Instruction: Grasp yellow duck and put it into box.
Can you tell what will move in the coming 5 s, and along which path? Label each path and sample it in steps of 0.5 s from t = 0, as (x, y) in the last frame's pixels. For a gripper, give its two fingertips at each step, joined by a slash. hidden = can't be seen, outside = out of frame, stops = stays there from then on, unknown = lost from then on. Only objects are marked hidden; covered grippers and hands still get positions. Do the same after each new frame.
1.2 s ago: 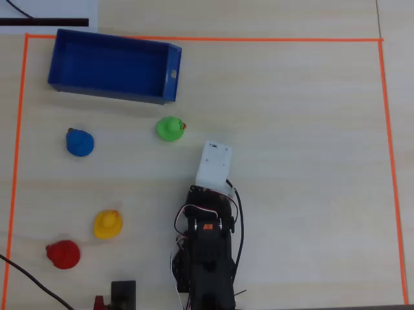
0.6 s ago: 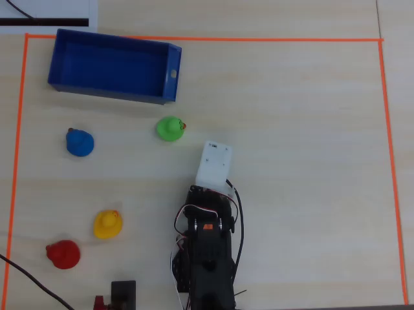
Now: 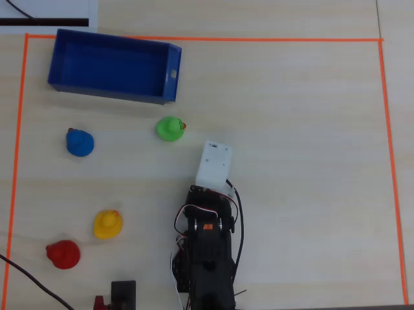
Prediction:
gripper: (206, 191)/(206, 191) (206, 191)/(206, 191) (206, 191)/(206, 191) (206, 191)/(206, 191) (206, 191)/(206, 191) (206, 191)/(206, 191) (208, 177)/(193, 173) (174, 161)/(144, 157) (145, 195)/(110, 198) (131, 210)/(97, 213) (129, 215)/(96, 217)

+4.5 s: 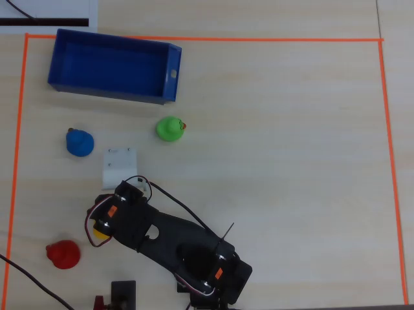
yellow rubber duck: (107, 224) (107, 224) (107, 225) (119, 188) (137, 124) (112, 96) (99, 79) (107, 72) (111, 71) stops
gripper: (131, 210)/(97, 213) (129, 215)/(96, 217) (131, 219)/(99, 220) (131, 220)/(123, 220) (141, 145)/(136, 142) (131, 98)/(126, 95) (103, 73)/(98, 70) (118, 72)/(107, 66) (130, 55)/(121, 50) (182, 137)/(182, 137) (199, 181)/(199, 181)

